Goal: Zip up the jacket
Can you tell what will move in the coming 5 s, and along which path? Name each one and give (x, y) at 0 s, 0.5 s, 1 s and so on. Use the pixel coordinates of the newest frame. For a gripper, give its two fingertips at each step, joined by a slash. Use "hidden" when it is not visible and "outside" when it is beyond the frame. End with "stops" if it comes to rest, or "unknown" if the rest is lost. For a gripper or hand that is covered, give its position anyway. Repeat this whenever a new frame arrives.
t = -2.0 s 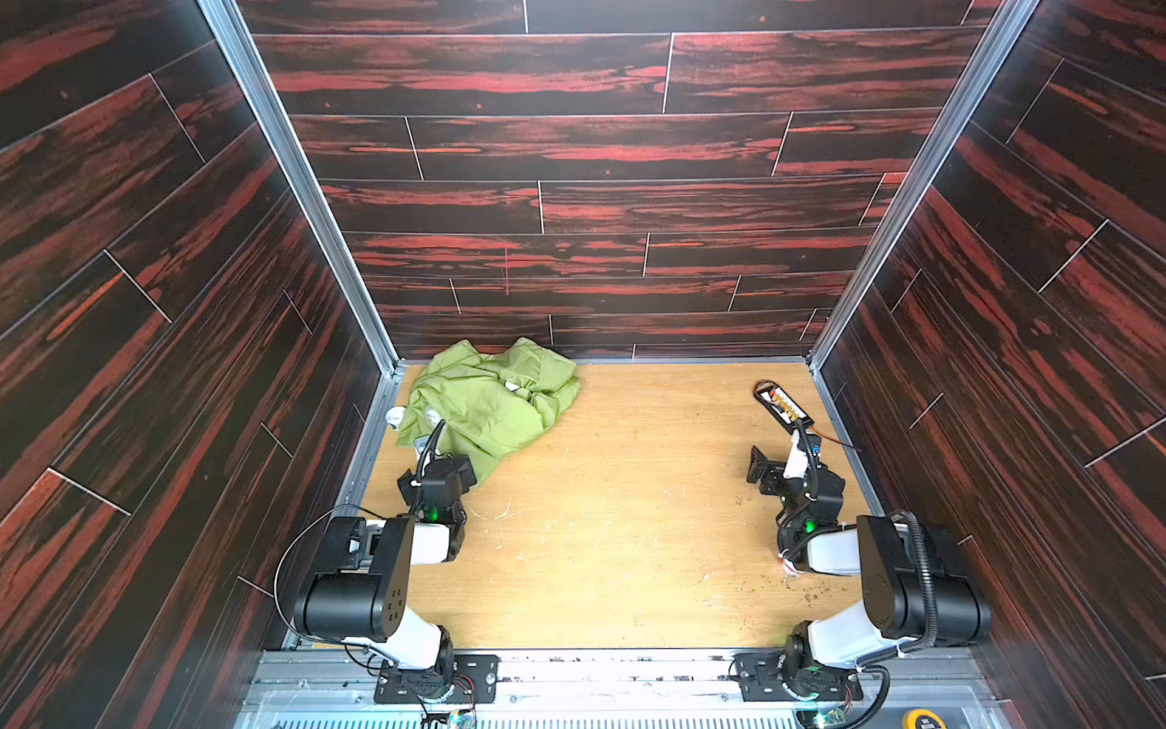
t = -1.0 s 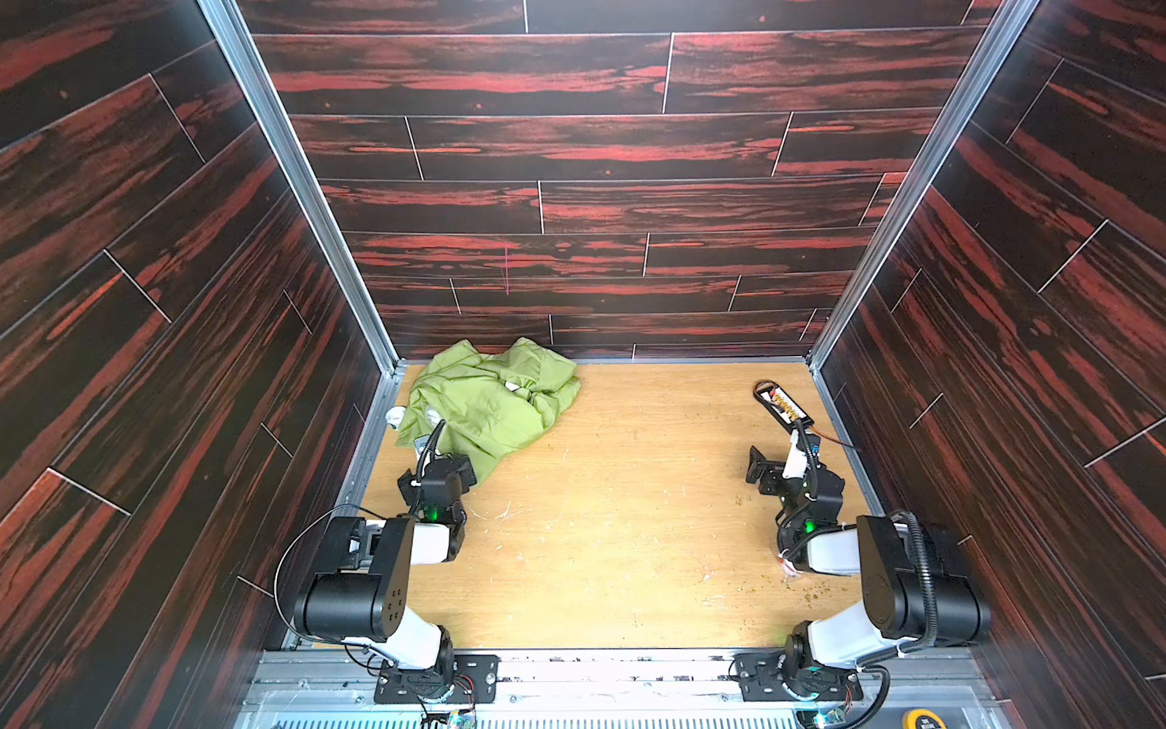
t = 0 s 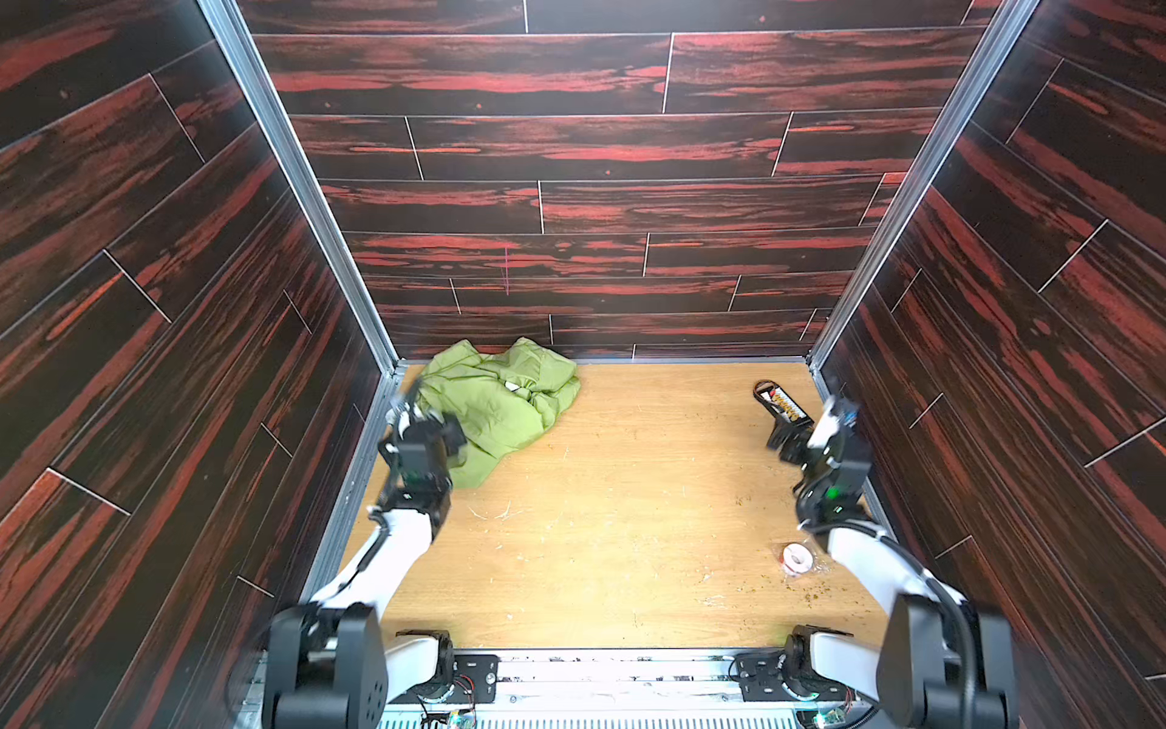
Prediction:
green jacket: (488, 406) (488, 406) (488, 406) (488, 406) (495, 409) (510, 413) (584, 447) (618, 466) stops
robot's left gripper: (396, 433)/(443, 415) (403, 420)/(443, 391) (421, 405)/(446, 380) (435, 418)/(453, 397) (455, 402)/(456, 401) (512, 379)/(513, 378) (621, 391)/(622, 391) (626, 406)/(652, 402) (544, 460)/(575, 451) (509, 476)/(538, 459) (534, 469)/(535, 469)
robot's right gripper: (785, 414)/(831, 427) (782, 390)/(816, 414) (756, 393)/(773, 411) (710, 403)/(733, 420) (707, 402)/(717, 409) (687, 399)/(699, 408) (691, 421)/(709, 433) (706, 419)/(729, 436) (706, 451)/(729, 467) (684, 453)/(712, 464) (683, 443)/(694, 446)

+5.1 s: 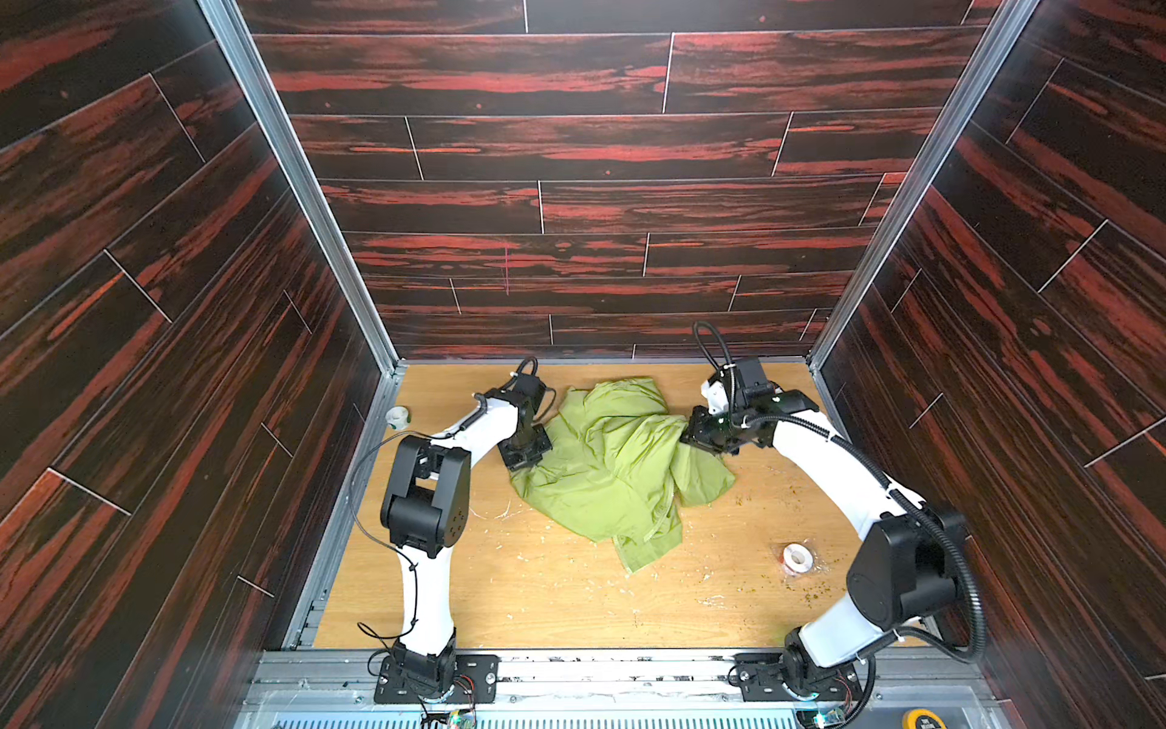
green jacket: (621, 468) (612, 410) (612, 350) (590, 346) (596, 401) (589, 418) (582, 416) stops
robot's left gripper: (533, 464)/(534, 463) (511, 329)/(513, 328) (475, 222)/(476, 221) (450, 195)/(451, 193) (484, 281)/(485, 280) (494, 300)/(495, 299) (494, 283)/(495, 282) (500, 300)/(501, 299) stops
robot's right gripper: (684, 437)/(689, 438) (703, 354)/(704, 354) (741, 281)/(741, 281) (735, 282)/(736, 282) (708, 352)/(709, 352) (712, 336)/(729, 352) (686, 469)/(708, 484) (671, 470)/(683, 479) (674, 470)/(694, 482) (671, 474)/(677, 478) (692, 449)/(692, 449)

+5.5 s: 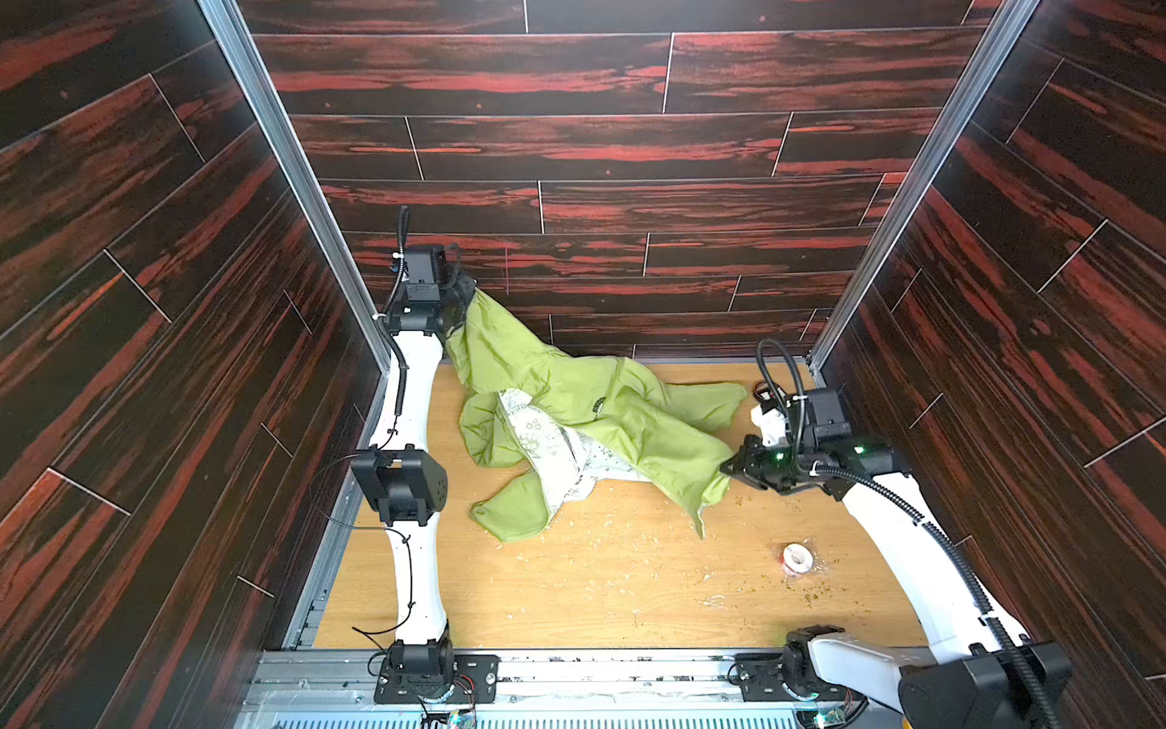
green jacket: (576, 414) (581, 436) stops
robot's left gripper: (464, 284)/(465, 283) (474, 321)/(478, 303) (478, 346)/(487, 320) (550, 430)/(558, 410) (537, 424)/(544, 404) (529, 426)/(535, 410) (534, 383)/(534, 381) (535, 334)/(535, 332) (521, 364)/(534, 337) (494, 386)/(511, 364) (526, 493)/(550, 475)
robot's right gripper: (725, 466)/(726, 466) (718, 509)/(718, 509) (709, 495)/(709, 496) (708, 494)/(708, 494) (708, 501)/(709, 501) (708, 502)/(708, 502) (708, 503)/(708, 503) (698, 508)/(698, 508) (689, 507)/(706, 519) (692, 480)/(711, 488) (665, 499)/(686, 505)

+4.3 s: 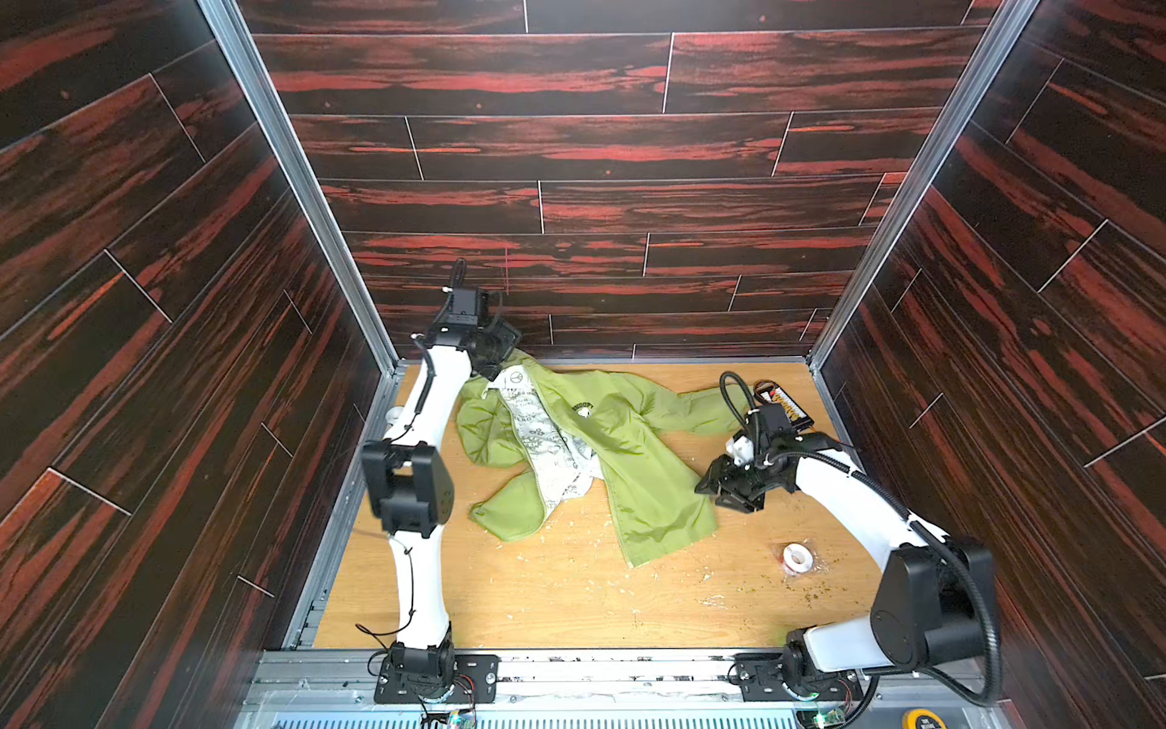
robot's left gripper: (503, 364)/(519, 337) (519, 485)/(543, 467) (545, 473)/(546, 472) (582, 412)/(583, 411) (592, 406)/(593, 405) (589, 407)/(590, 406) (575, 403)/(576, 401) (572, 397)/(573, 396) (561, 405)/(562, 404) (554, 406)/(554, 404) (551, 407)/(552, 405)
robot's right gripper: (699, 489)/(717, 499) (673, 493)/(694, 499) (661, 496)/(677, 500) (624, 457)/(641, 463) (605, 456)/(619, 460) (596, 461)/(609, 463) (577, 470)/(583, 470) (584, 479)/(586, 480) (582, 441)/(591, 439) (573, 451)/(583, 449) (566, 456)/(573, 455)

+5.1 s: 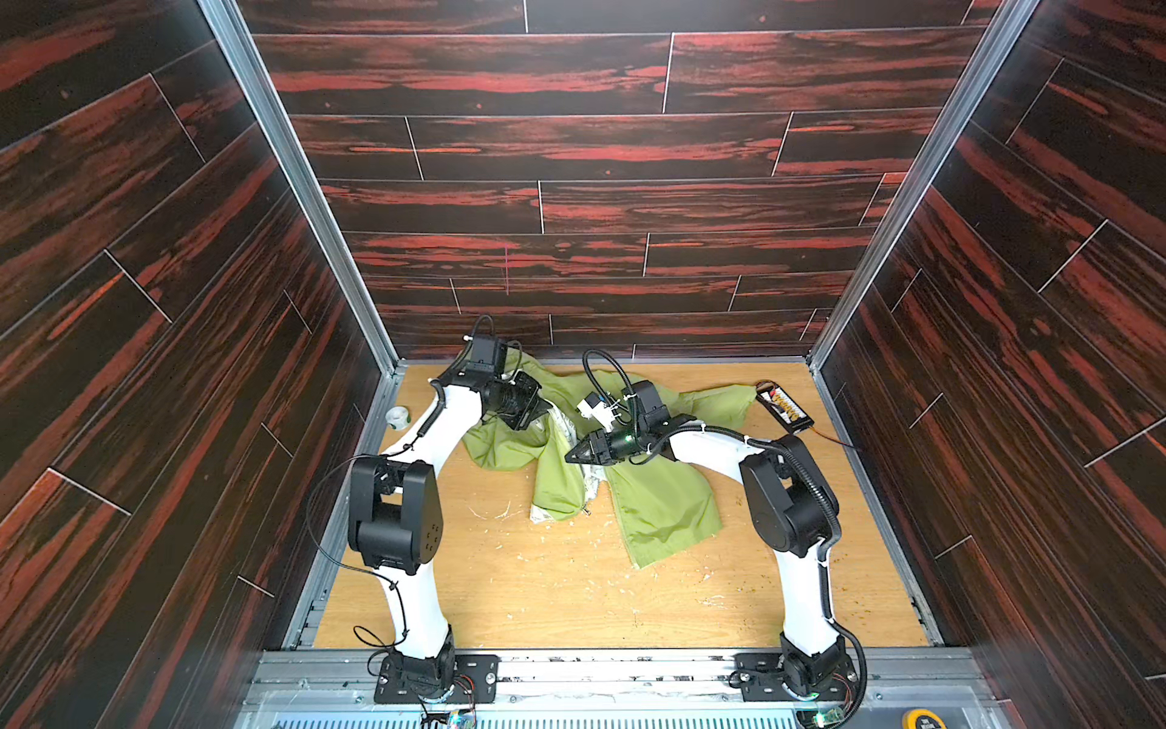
robot's left gripper: (550, 407)/(551, 406) (550, 407)/(551, 405) (551, 421)/(552, 419) (553, 427)/(569, 403) (499, 414)/(514, 394) (511, 419)/(522, 403) (510, 399)/(511, 397) (472, 363)/(473, 361) (484, 345)/(485, 344) (523, 358)/(531, 341) (500, 386)/(520, 361)
robot's right gripper: (566, 458)/(572, 457) (569, 485)/(569, 485) (584, 477)/(584, 477) (620, 515)/(620, 515) (633, 518)/(633, 518) (632, 512)/(632, 512) (635, 514)/(635, 514) (633, 513)/(633, 513) (619, 506)/(619, 506) (664, 493)/(673, 495) (654, 486)/(667, 488)

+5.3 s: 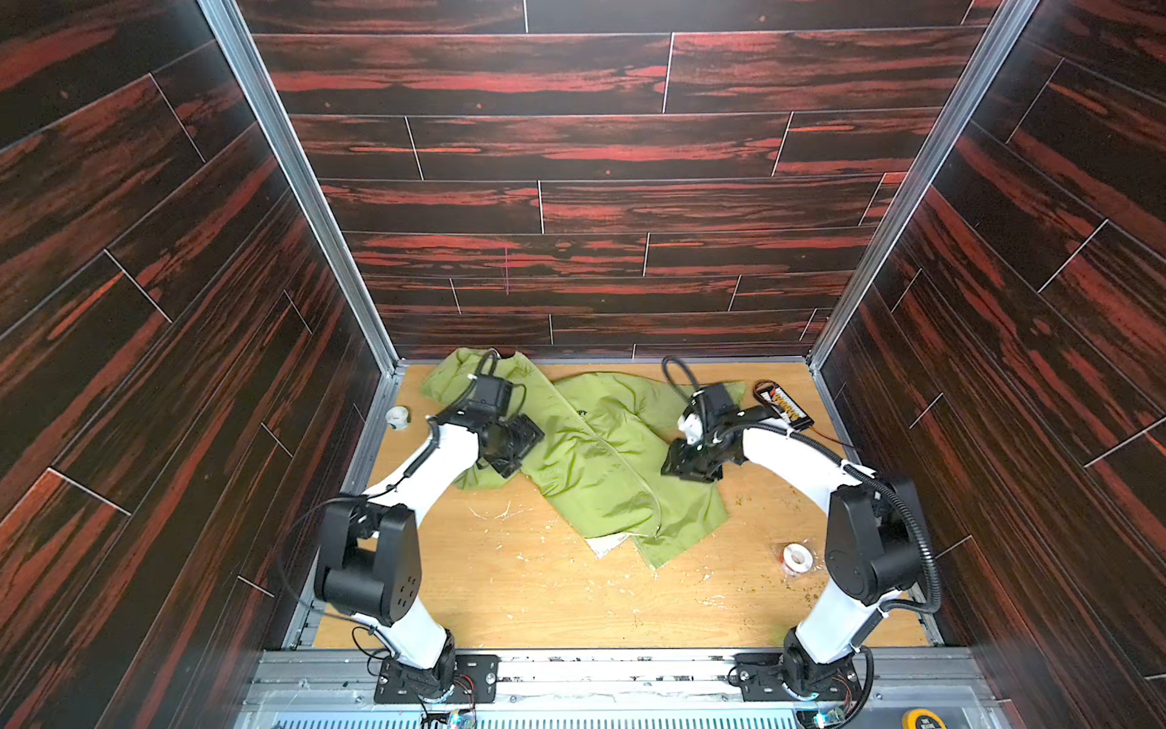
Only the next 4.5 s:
green jacket: (585, 447) (580, 448) (568, 452) (561, 454) stops
robot's left gripper: (519, 461)/(540, 437) (507, 475)/(519, 461) (478, 467)/(487, 457) (482, 458)/(505, 438) (551, 508)/(584, 500) (561, 531)/(595, 531) (569, 564)/(581, 564) (543, 578)/(545, 577) (521, 581)/(546, 574) (519, 557)/(547, 542)
robot's right gripper: (664, 470)/(681, 473) (673, 467)/(687, 471) (639, 501)/(649, 504) (653, 469)/(668, 472) (632, 483)/(646, 487) (623, 501)/(638, 507) (620, 507)/(634, 513) (620, 521)/(633, 525) (619, 487)/(645, 490) (625, 464)/(649, 470)

